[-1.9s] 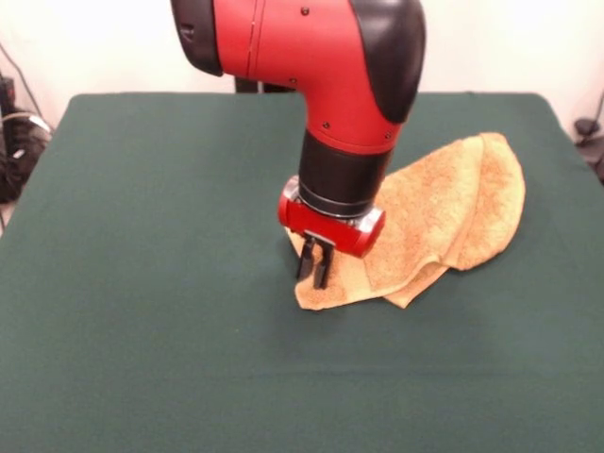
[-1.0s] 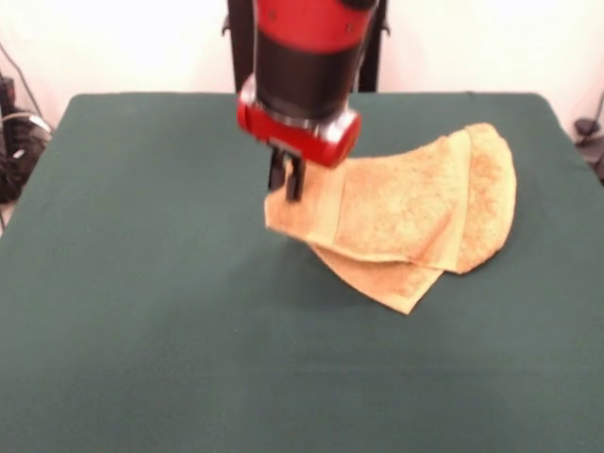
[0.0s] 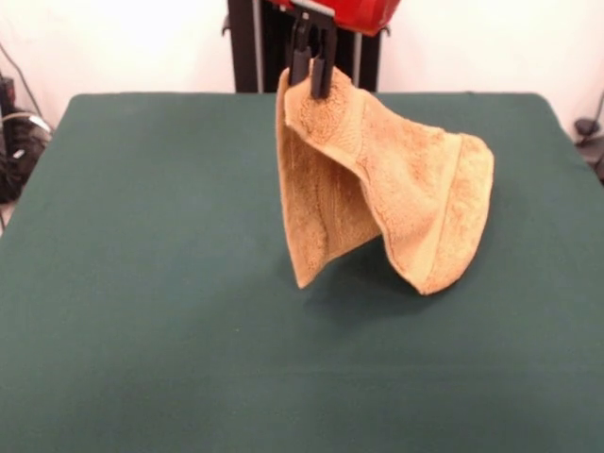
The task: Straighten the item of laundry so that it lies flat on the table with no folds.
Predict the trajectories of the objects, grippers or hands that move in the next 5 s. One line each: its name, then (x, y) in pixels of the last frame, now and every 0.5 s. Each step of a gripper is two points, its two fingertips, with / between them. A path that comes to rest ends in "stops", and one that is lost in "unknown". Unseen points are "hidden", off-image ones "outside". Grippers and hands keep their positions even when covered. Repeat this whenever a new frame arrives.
orange towel: (377, 182) (378, 182) (391, 189) (387, 195) (390, 216) (391, 235) (389, 237) (384, 221) (387, 209) (389, 234) (365, 242)
gripper: (308, 93)/(308, 93) (314, 90)/(314, 90) (327, 93)/(327, 93) (309, 91)/(309, 91) (355, 129)/(355, 129) (350, 233)/(350, 233) (332, 214)/(332, 214) (337, 143)/(337, 143) (373, 84)/(372, 84) (386, 82)/(349, 72) (379, 94)/(334, 81)

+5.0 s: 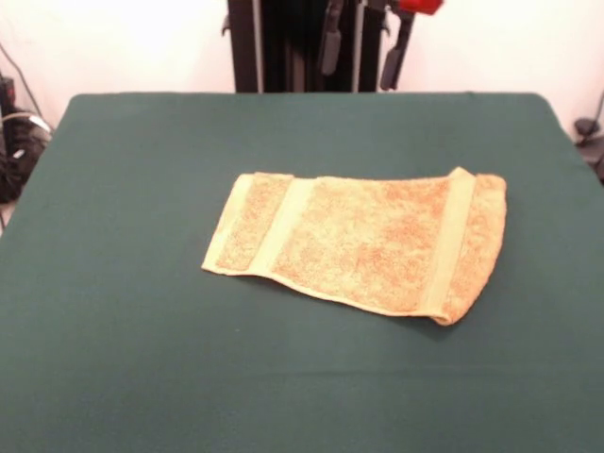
gripper: (379, 92)/(335, 78) (336, 230)/(294, 214) (302, 344)/(264, 330) (302, 349)/(264, 333) (304, 331)/(268, 313) (303, 325)/(266, 306) (321, 309)/(281, 288) (356, 268)/(311, 247) (402, 263)/(355, 244) (430, 295)/(384, 279) (447, 316)/(402, 302)

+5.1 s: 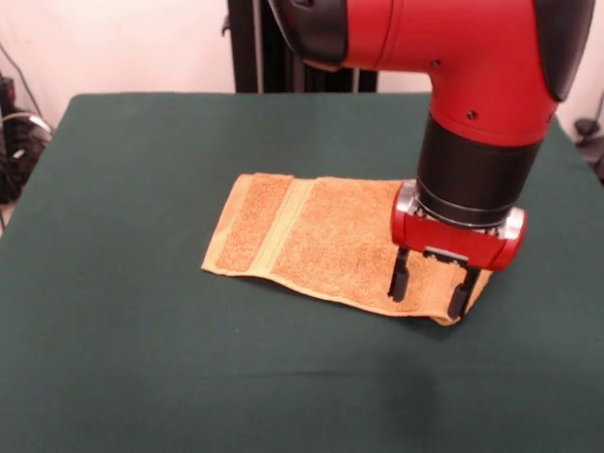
gripper: (449, 316)/(405, 302) (470, 296)/(428, 284) (474, 318)/(432, 307) (475, 350)/(434, 339) (476, 354)/(434, 342) (476, 355)/(434, 343) (476, 355)/(434, 343) (476, 348)/(435, 336) (478, 298)/(437, 288) (454, 244)/(423, 236) (402, 242)/(402, 242)

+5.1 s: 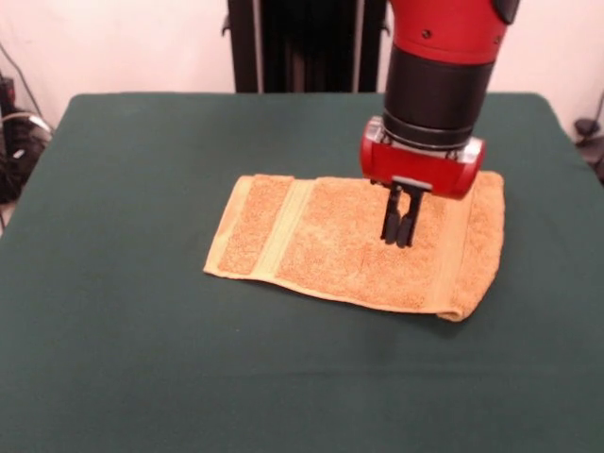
orange towel: (365, 241) (365, 241) (365, 241) (365, 241) (365, 242) (363, 246) (356, 254) (349, 262) (347, 257) (339, 234) (331, 202)
gripper: (397, 244)/(397, 244) (412, 258)/(412, 258) (444, 257)/(444, 257) (457, 258)/(456, 258) (473, 279)/(433, 269) (458, 308)/(419, 297) (398, 335)/(373, 326) (359, 343)/(359, 343) (355, 333)/(355, 333) (330, 207)/(330, 207) (307, 79)/(307, 79)

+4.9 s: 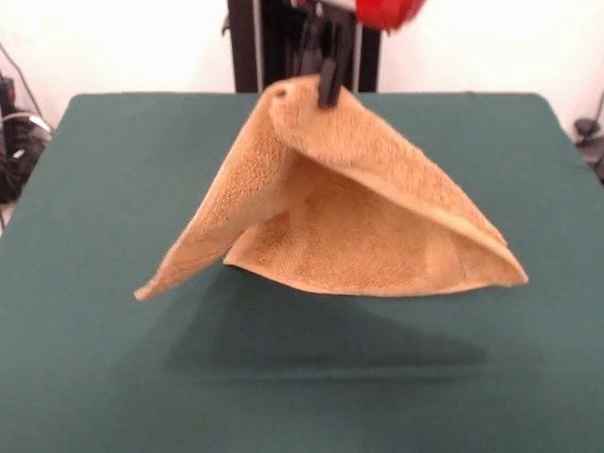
orange towel: (335, 206) (315, 186) (300, 216) (302, 275) (321, 317) (368, 335) (387, 332) (398, 323) (407, 319) (409, 320) (404, 324)
gripper: (312, 94)/(312, 94) (300, 46)/(300, 46) (280, 45)/(280, 45) (277, 121)/(277, 121) (296, 207)/(296, 207) (379, 230)/(379, 230) (477, 207)/(477, 207) (497, 183)/(497, 183) (501, 173)/(501, 173) (517, 177)/(467, 160) (502, 174)/(452, 155)

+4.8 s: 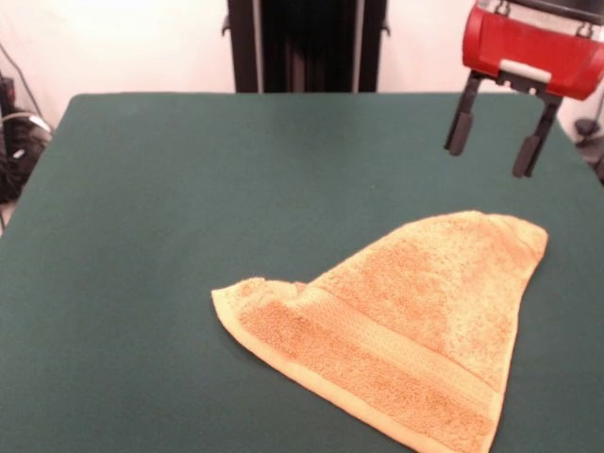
gripper: (511, 172)/(462, 155) (422, 202)/(374, 178) (209, 315)/(173, 277) (228, 405)/(190, 368) (279, 423)/(238, 385) (317, 407)/(274, 371) (361, 415)/(319, 382) (397, 433)/(357, 404) (427, 440)/(386, 413) (421, 441)/(397, 425) (410, 442)/(410, 442)

